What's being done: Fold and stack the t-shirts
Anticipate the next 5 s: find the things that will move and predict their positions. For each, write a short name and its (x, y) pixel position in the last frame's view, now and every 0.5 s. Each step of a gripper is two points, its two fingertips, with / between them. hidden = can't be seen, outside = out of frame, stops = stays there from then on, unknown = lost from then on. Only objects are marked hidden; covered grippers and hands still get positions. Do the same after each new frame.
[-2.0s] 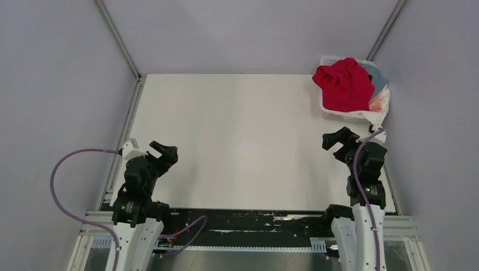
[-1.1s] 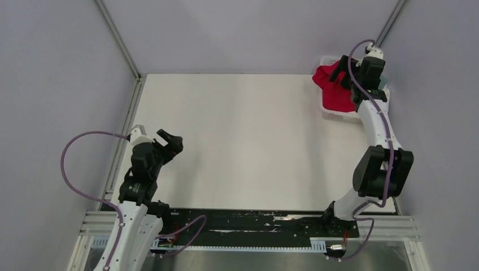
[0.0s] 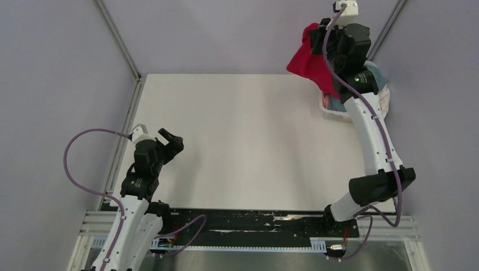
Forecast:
red t-shirt: (319, 64) (216, 97) (229, 127) (241, 151) (241, 151) (241, 151) (241, 151) (241, 150) (241, 149) (239, 149) (231, 143)
robot's left gripper: (164, 150)/(180, 138) (163, 154)/(177, 141) (168, 157)/(182, 145) (199, 161)/(213, 153) (207, 152)/(222, 145) (218, 152)/(232, 147) (224, 149)/(235, 146) (224, 142)/(224, 142) (200, 138)/(200, 138) (193, 142)/(193, 142) (172, 117)/(172, 117)
robot's right gripper: (313, 32)/(314, 32) (258, 55)/(259, 54) (283, 135)/(306, 132) (290, 144)/(311, 148) (289, 145)/(309, 150) (290, 144)/(311, 150) (289, 146)/(310, 151) (293, 147)/(314, 153) (292, 150)/(313, 157) (289, 153)/(293, 154) (293, 116)/(294, 116)

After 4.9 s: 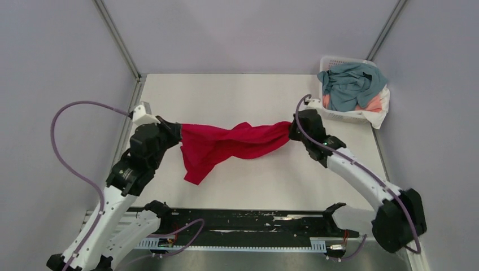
red t-shirt: (228, 144) (244, 137) (226, 151) (231, 154) (243, 153) stops
robot's left gripper: (179, 124)/(179, 124) (128, 112)/(128, 112) (120, 90)/(120, 90) (179, 78)/(192, 74) (186, 85)/(205, 80) (196, 146)/(215, 139) (199, 129)/(215, 120) (208, 123)/(223, 114) (212, 119)/(226, 110) stops
robot's right gripper: (290, 127)/(291, 128) (324, 101)/(325, 101) (325, 103)/(325, 103) (294, 109)/(296, 110) (280, 100)/(301, 104) (285, 140)/(306, 146) (279, 147)/(298, 152) (284, 149)/(304, 155) stops

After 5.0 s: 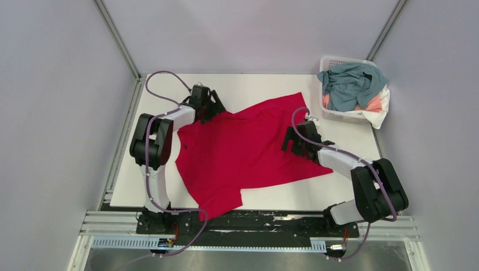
robot's left gripper: (211, 118)/(225, 109) (201, 110)/(215, 101) (201, 109)/(214, 100) (209, 108)/(220, 99) (213, 105)/(222, 97) (220, 106)/(220, 106) (220, 103)/(220, 103) (232, 80)/(240, 67) (219, 95)/(233, 83) (206, 110)/(220, 99) (201, 112)/(213, 100)
robot's right gripper: (283, 146)/(303, 152) (283, 146)/(303, 151) (283, 145)/(303, 150) (283, 144)/(303, 150) (283, 144)/(302, 149) (283, 143)/(302, 148) (283, 142)/(302, 148) (283, 141)/(302, 146) (281, 147)/(301, 150) (256, 109)/(276, 110) (246, 106)/(263, 108)

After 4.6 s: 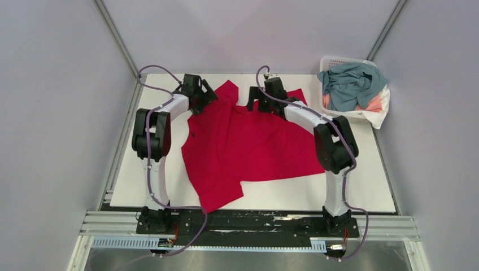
red t-shirt: (245, 142) (244, 142) (244, 142) (244, 141) (244, 140) (244, 139) (244, 136) (238, 128) stops
robot's left gripper: (205, 110)/(218, 99) (194, 118)/(207, 105) (190, 124)/(202, 111) (187, 120)/(199, 107) (187, 125)/(200, 112) (200, 128)/(214, 117) (202, 122)/(215, 111) (195, 113)/(208, 101) (188, 117)/(204, 105) (181, 187)/(200, 177) (188, 193)/(199, 186)
robot's right gripper: (248, 106)/(267, 107) (250, 105)/(268, 107) (256, 107)/(273, 110) (212, 110)/(227, 106) (217, 88)/(233, 87) (252, 96)/(273, 95) (283, 126)/(302, 131) (282, 120)/(300, 128) (291, 118)/(311, 127) (302, 149)/(320, 161) (302, 154)/(320, 166)

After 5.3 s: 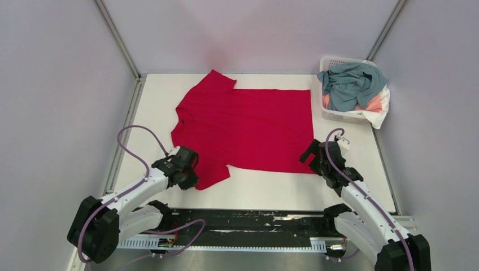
robot's left gripper: (195, 184)/(195, 183) (197, 182)/(197, 182) (198, 190)/(198, 190) (203, 196)/(203, 196) (209, 157)/(209, 157) (203, 131)/(203, 131) (199, 122)/(199, 122) (200, 113)/(200, 113) (189, 107)/(203, 96) (197, 124)/(212, 114) (201, 142)/(215, 131)
robot's right gripper: (302, 156)/(320, 168) (306, 165)/(317, 172) (313, 169)/(313, 169) (311, 174)/(311, 175) (307, 156)/(308, 157) (308, 139)/(309, 139) (310, 136)/(311, 136) (313, 133)/(314, 134) (317, 127)/(332, 138) (285, 127)/(303, 135) (282, 143)/(299, 150)

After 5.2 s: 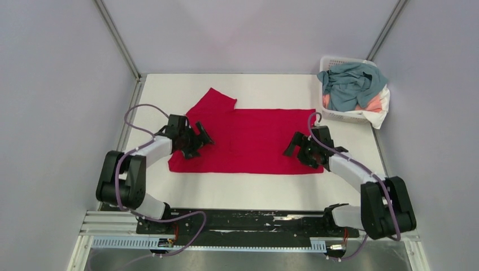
red t-shirt: (242, 138) (243, 161) stops
robot's left gripper: (200, 154)/(214, 144) (197, 180)/(211, 168) (186, 130)/(204, 119) (193, 92)/(210, 88) (200, 108)/(217, 105) (202, 110)/(215, 109) (208, 113)/(208, 113) (211, 118)/(211, 118) stops
robot's right gripper: (284, 153)/(302, 162) (289, 176)/(307, 187) (298, 148)/(318, 158) (301, 145)/(323, 153) (302, 144)/(324, 152) (302, 145)/(324, 153) (302, 146)/(324, 153) (305, 137)/(326, 145) (308, 126)/(324, 133) (311, 129)/(319, 133) (315, 133)/(316, 133)

